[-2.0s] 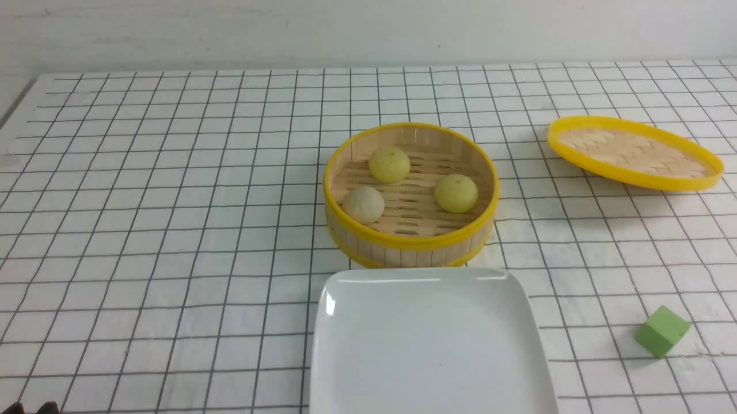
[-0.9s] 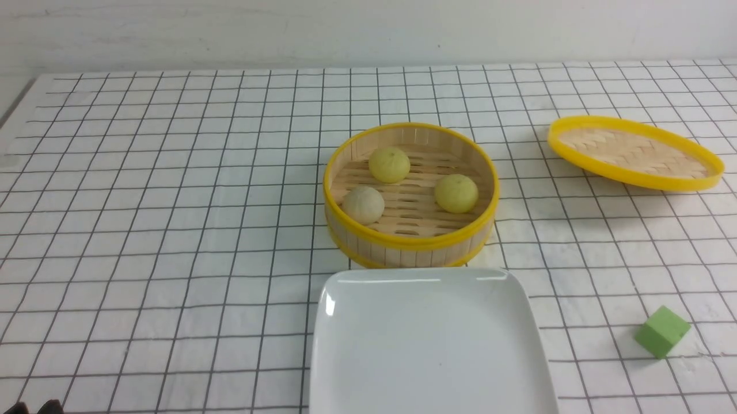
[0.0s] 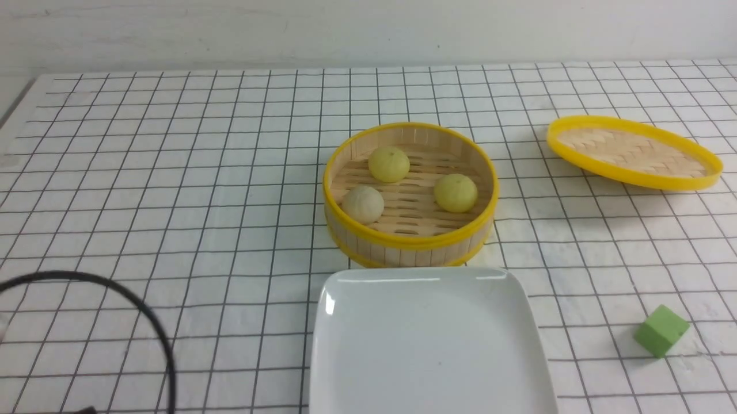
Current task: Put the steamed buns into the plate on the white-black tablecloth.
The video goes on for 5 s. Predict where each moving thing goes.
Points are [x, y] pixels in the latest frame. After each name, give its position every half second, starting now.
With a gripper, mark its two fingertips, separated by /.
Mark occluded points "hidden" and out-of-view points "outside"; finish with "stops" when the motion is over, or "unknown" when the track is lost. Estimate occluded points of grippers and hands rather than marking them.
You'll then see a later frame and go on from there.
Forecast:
yellow steamed bun: [456, 193] [456, 193] [458, 193] [463, 224] [476, 341] [470, 350] stops
white steamed bun: [364, 205] [364, 205] [364, 205] [364, 205] [364, 205] [364, 205] [364, 205] [363, 216] [360, 245] [372, 286] [403, 327]
robot's left gripper: outside outside outside outside [132, 411]/[145, 405] [175, 306]/[175, 306] [343, 212]/[369, 207] [364, 195]/[389, 194] [375, 171]/[376, 171] [376, 276]/[377, 276] [393, 284]/[430, 290]
robot's right gripper: outside [546, 243]/[569, 239] [440, 200]/[460, 194] [472, 201]/[474, 200] [460, 345]/[483, 332] [670, 356]/[670, 356] [717, 389]/[717, 389] [694, 376]/[695, 376] [685, 374]/[687, 373] stops

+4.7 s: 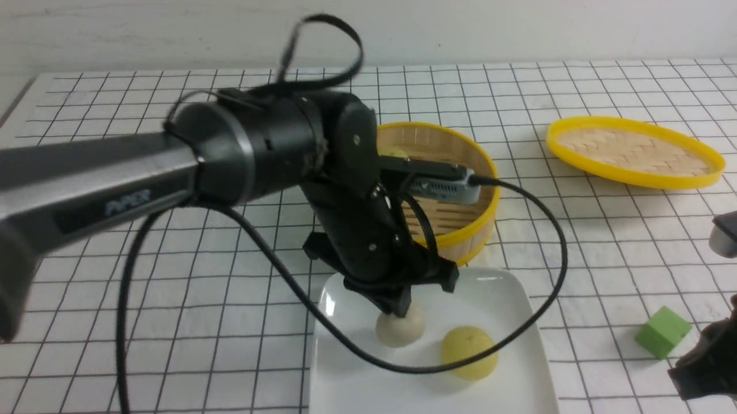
white steamed bun: [401, 323] [405, 330] [408, 337] [412, 344] stops
yellow steamed bun: [389, 164] [388, 165] [387, 165] [386, 166] [372, 238] [359, 310] [346, 382] stops
robot's left gripper: [395, 301]/[402, 303] [392, 190]/[410, 189] [373, 138]/[399, 135] [385, 157]/[387, 157] [356, 117]/[359, 117] [348, 357]/[370, 364] [332, 312]/[383, 330] [340, 317]/[371, 328] [342, 306]/[343, 306] [293, 219]/[293, 219] [132, 236]/[132, 236]
robot's right gripper: [684, 373]/[687, 372] [684, 374]/[687, 372] [681, 371]/[686, 370] [682, 373]/[688, 371] [687, 380]/[694, 377] [700, 392]/[710, 388] outside outside outside outside outside

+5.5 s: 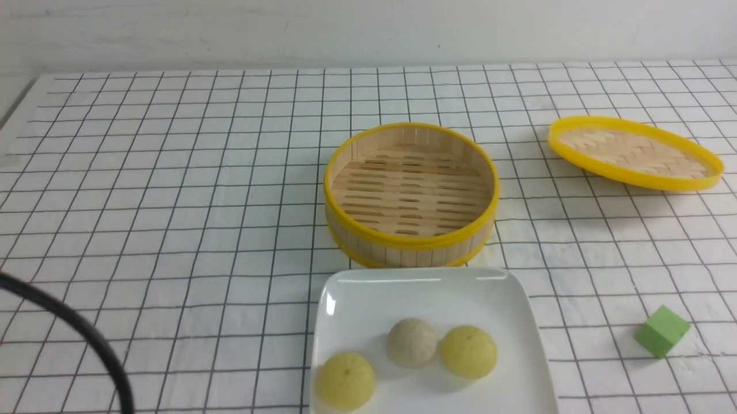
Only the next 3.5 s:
robot's left gripper: outside [32, 355]/[32, 355] [179, 332]/[181, 333] [97, 402]/[101, 402] outside outside outside outside

